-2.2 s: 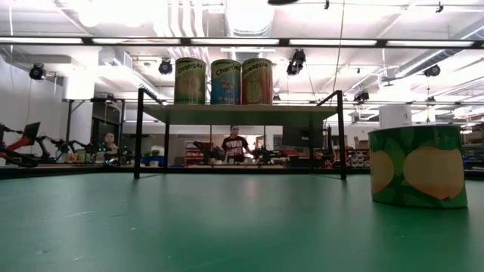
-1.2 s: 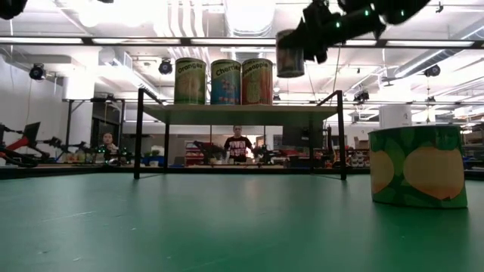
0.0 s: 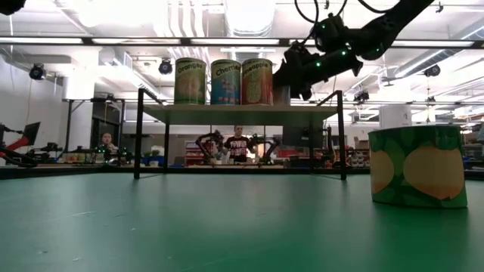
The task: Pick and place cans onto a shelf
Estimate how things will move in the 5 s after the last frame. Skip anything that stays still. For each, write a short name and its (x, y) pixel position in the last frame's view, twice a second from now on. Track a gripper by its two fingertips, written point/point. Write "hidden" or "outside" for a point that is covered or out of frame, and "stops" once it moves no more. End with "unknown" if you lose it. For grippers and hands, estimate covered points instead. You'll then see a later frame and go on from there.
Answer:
pale pink peaches can: (280, 91) (281, 91) (281, 91) (278, 91) (266, 91) hidden hidden hidden hidden hidden hidden
robot's left gripper: outside outside outside outside outside outside outside outside (197, 32)/(197, 32) (200, 68)/(200, 68) (189, 76)/(189, 76)
robot's right gripper: (262, 86)/(270, 95) (272, 66)/(279, 77) (295, 55)/(301, 64) (298, 93)/(298, 93) (278, 98)/(278, 98) (263, 97)/(263, 97) (270, 75)/(271, 75) (272, 36)/(272, 36) (297, 32)/(297, 32) (302, 33)/(302, 34) (302, 36)/(302, 36)

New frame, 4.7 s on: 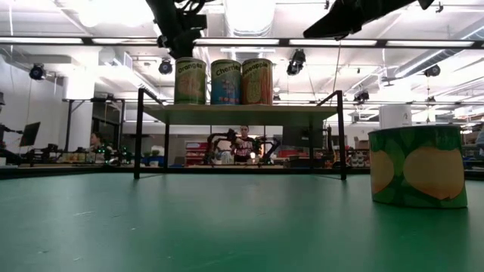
robot's left gripper: (194, 72)/(194, 72) (191, 78)/(191, 78) (189, 78)/(189, 78) (192, 77)/(192, 77) (194, 72)/(194, 72) (194, 50)/(194, 50) (190, 63)/(190, 63) (194, 66)/(194, 66) (197, 65)/(197, 65) (197, 63)/(197, 63) (205, 43)/(205, 43)
robot's right gripper: (302, 34)/(302, 34) (302, 36)/(302, 36) (302, 36)/(302, 36) (302, 36)/(302, 36) (302, 36)/(302, 36) (302, 36)/(302, 36) (302, 36)/(302, 36) (302, 36)/(302, 36) (302, 36)/(302, 36) (302, 36)/(302, 36) (295, 48)/(295, 48)

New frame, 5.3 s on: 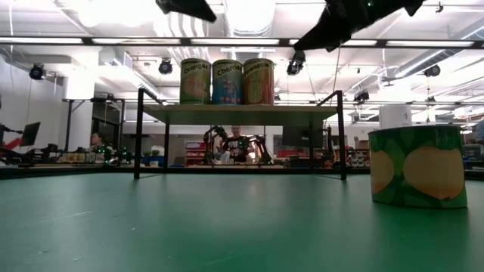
small orange and white can: hidden hidden hidden hidden hidden hidden (317, 46) (312, 60) (303, 82) (298, 96) (297, 97)
robot's left gripper: (213, 19)/(213, 19) outside outside outside outside outside outside outside outside outside outside
robot's right gripper: (292, 47)/(292, 47) (360, 73)/(360, 73) (416, 114)/(417, 115) (418, 140)/(425, 142) (415, 165)/(420, 159) (411, 126)/(416, 131) (322, 21)/(330, 37) (306, 73)/(315, 73) (292, 90)/(303, 90) (298, 68)/(306, 71) (290, 85)/(290, 85)

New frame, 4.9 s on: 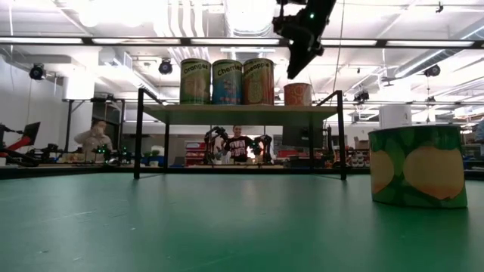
robot's right gripper: (290, 79)/(290, 79) (291, 93)/(291, 93) (302, 85)/(302, 85) (302, 88)/(302, 88) (300, 86)/(300, 86) (295, 98)/(295, 98) (295, 96)/(295, 96) (291, 80)/(291, 80) (332, 51)/(332, 52) (451, 87)/(437, 95) (435, 138)/(424, 139)

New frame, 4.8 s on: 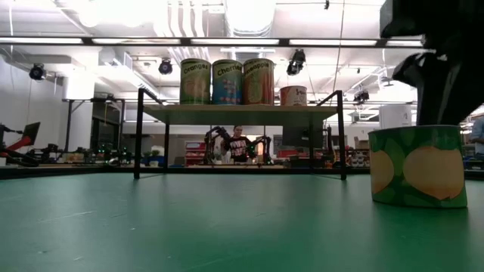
green sliced peaches can: (417, 167) (416, 167) (416, 167) (417, 167) (422, 167) (417, 167) (405, 166) (396, 166) (396, 166) (394, 156) (374, 104)
robot's left gripper: outside (285, 7)/(285, 7) (356, 102)/(356, 102) (391, 133)/(391, 133) (342, 144)/(342, 144) (398, 124)/(398, 124) (347, 157)/(347, 157) (340, 153)/(340, 153) (347, 156)/(347, 156) (348, 155)/(348, 155) (350, 154)/(350, 154)
robot's right gripper: (447, 127)/(427, 131) (413, 146)/(412, 146) (415, 154)/(415, 154) (416, 153)/(416, 153) outside (421, 142)/(421, 142) (460, 142)/(460, 142) (443, 148)/(443, 148) (465, 152)/(453, 155) (439, 165)/(393, 168) (418, 158)/(382, 159)

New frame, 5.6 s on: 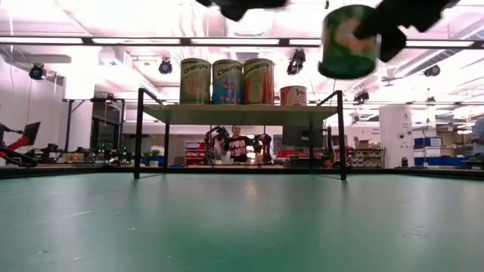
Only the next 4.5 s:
green sliced peaches can: (350, 42) (320, 58) (306, 90) (303, 92) (302, 93) (302, 93) (302, 93) (301, 93) stops
robot's left gripper: (287, 1)/(287, 1) outside outside outside outside outside outside outside outside (197, 27)/(197, 27)
robot's right gripper: (354, 35)/(341, 59) (318, 57)/(319, 65) (304, 91)/(307, 92) (302, 95)/(304, 94) (305, 74)/(306, 76) (331, 87)/(330, 87) (319, 93)/(319, 93) (313, 88)/(313, 88) (308, 53)/(308, 53) (307, 43)/(307, 43)

